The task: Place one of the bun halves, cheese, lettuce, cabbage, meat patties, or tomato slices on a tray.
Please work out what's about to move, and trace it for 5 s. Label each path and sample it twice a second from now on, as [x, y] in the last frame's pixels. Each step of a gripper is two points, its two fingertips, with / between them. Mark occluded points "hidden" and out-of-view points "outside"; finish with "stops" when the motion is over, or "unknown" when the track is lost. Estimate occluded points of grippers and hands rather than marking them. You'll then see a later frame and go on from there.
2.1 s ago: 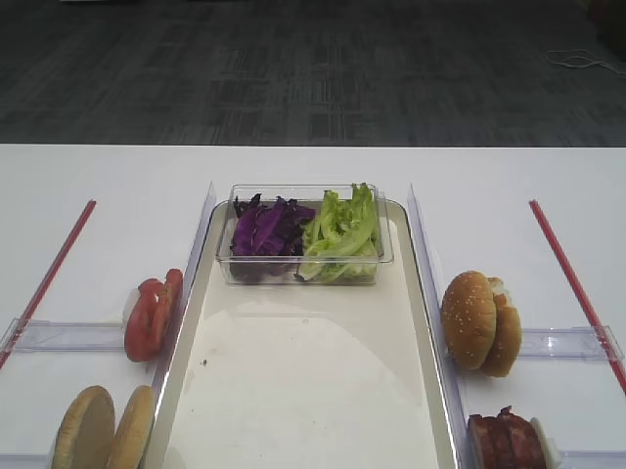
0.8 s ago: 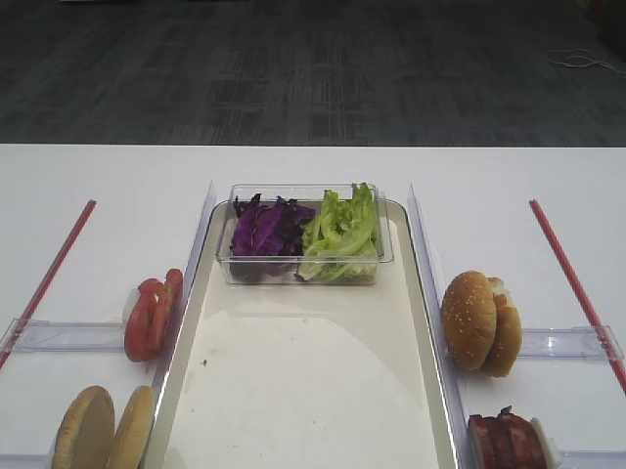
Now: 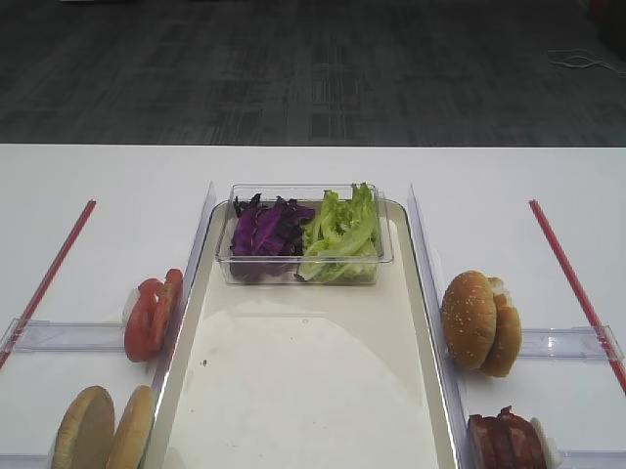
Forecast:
robot's left gripper: outside outside outside outside outside outside outside/[1, 385] [11, 407]/[92, 412] [93, 399]/[169, 406] [118, 424]/[180, 431] [118, 432]/[174, 440]

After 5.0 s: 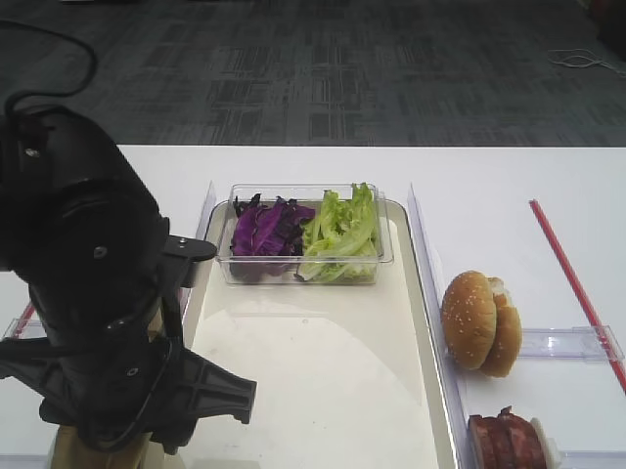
pale cut bun half: [84, 436] [87, 438] [89, 440] [118, 430] [161, 397] [172, 381] [207, 358] [251, 331] [291, 326] [317, 315] [329, 329]
golden plain bun half: [130, 436] [127, 436] [124, 436] [125, 424] [130, 411] stops
robot's left gripper: [119, 431]/[174, 440] [119, 439]/[154, 445] [121, 443]/[138, 446] [125, 419]/[142, 423] [157, 378]/[172, 382] [156, 358]/[173, 361] [195, 340]/[211, 341] [236, 328]/[250, 326] [271, 320]/[281, 314] [295, 308]/[303, 300] [309, 327]/[316, 320]

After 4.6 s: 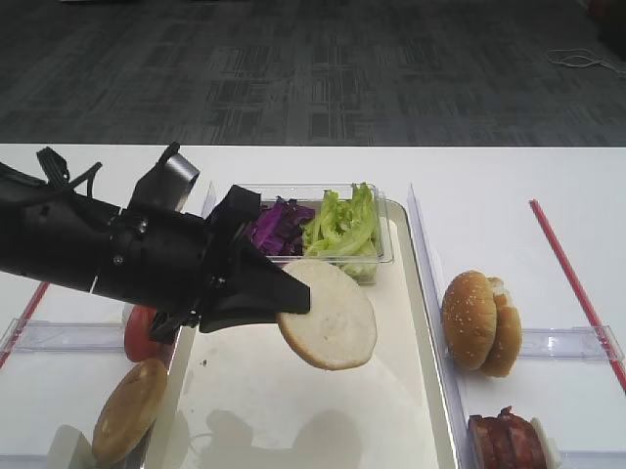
pale cut bun half: [327, 315] [330, 334] [326, 349] [323, 365] [320, 380] [319, 380] [318, 379] [318, 383] [319, 392] stops
robot's left gripper: [304, 310]/[311, 303] [310, 331]/[316, 324] [307, 358]/[313, 351] [305, 369]/[311, 362] [302, 368]/[329, 335] [302, 364]/[329, 328] [287, 369]/[319, 337] [277, 374]/[312, 344] [256, 381]/[296, 354] [232, 380]/[276, 357] [190, 384]/[240, 366]

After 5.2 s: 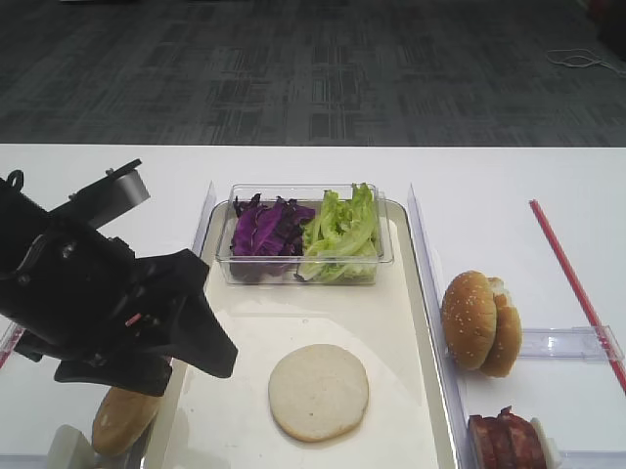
robot's left gripper: [174, 385]/[225, 369] [96, 410]/[152, 407] outside/[59, 409] outside/[26, 381] outside outside outside outside outside outside outside

